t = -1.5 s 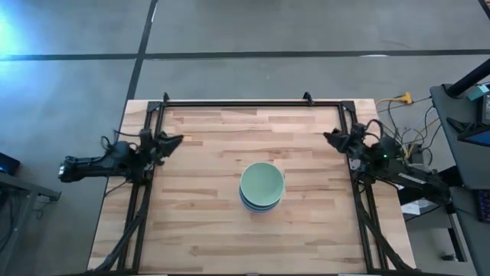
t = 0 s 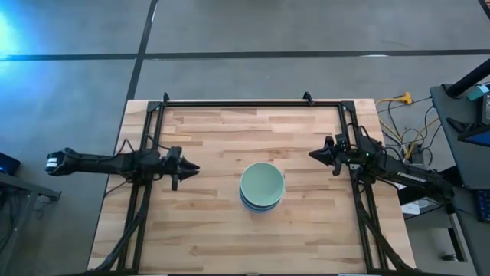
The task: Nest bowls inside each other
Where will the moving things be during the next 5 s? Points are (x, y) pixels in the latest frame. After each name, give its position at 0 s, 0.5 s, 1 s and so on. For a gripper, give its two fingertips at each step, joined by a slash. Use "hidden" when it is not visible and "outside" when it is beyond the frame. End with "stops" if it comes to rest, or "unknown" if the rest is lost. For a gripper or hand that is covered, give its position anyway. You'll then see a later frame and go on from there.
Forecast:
robot's left gripper: (200, 170)/(200, 173) (200, 173)/(201, 176) (200, 174)/(200, 178) (199, 176)/(199, 179) (199, 167)/(199, 171) (195, 161)/(194, 165) stops

